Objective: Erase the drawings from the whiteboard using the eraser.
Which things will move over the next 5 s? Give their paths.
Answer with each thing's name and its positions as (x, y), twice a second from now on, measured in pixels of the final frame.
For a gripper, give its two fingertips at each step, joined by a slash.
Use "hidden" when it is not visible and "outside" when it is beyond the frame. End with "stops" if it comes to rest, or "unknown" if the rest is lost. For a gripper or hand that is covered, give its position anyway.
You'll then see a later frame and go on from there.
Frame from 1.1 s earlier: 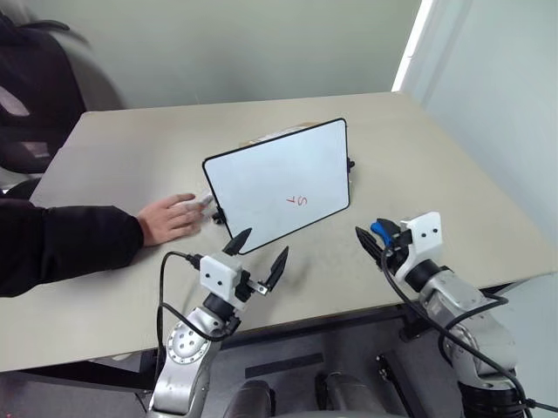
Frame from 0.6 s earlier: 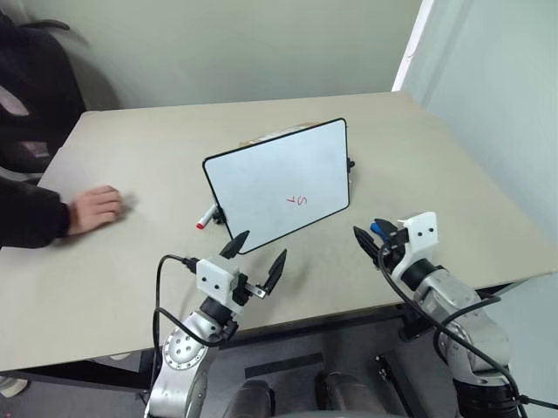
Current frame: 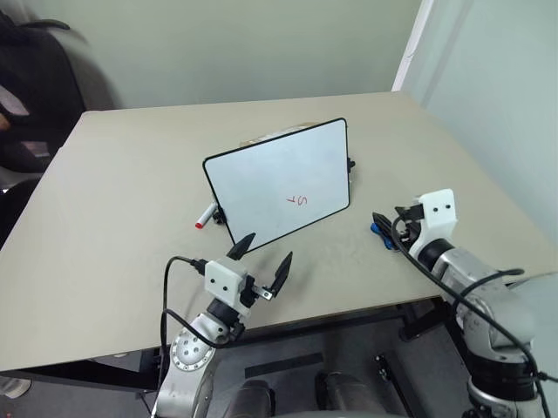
blue bone-shaped eraser: (385, 234) (385, 234) (386, 234) (384, 229) (364, 213) (325, 200) (301, 202) (297, 213) (299, 216) (302, 218) (278, 196)
right gripper: (372, 212)/(395, 207) (379, 227)/(401, 219) (372, 231)/(394, 223) (373, 231)/(389, 223) (357, 215)/(371, 207) (320, 202)/(332, 194) (296, 204)/(308, 196) (293, 217)/(304, 207) (296, 220)/(306, 210) (298, 223)/(309, 212) (274, 201)/(285, 190)

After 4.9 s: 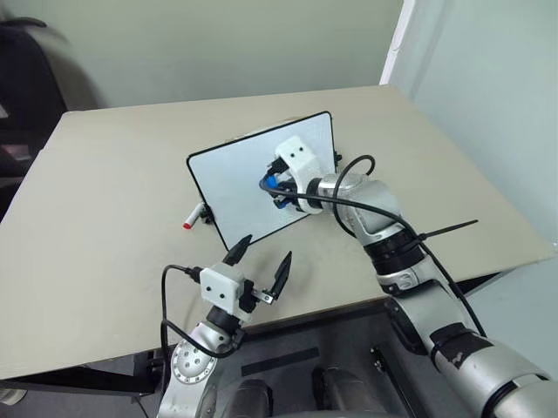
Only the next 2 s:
blue bone-shaped eraser: (276, 192) (288, 214) (287, 183) (299, 222) (364, 218)
right gripper: (272, 196)/(282, 185) (284, 219)/(295, 209) (283, 189)/(294, 178) (295, 228)/(306, 217) (358, 219)/(371, 211)

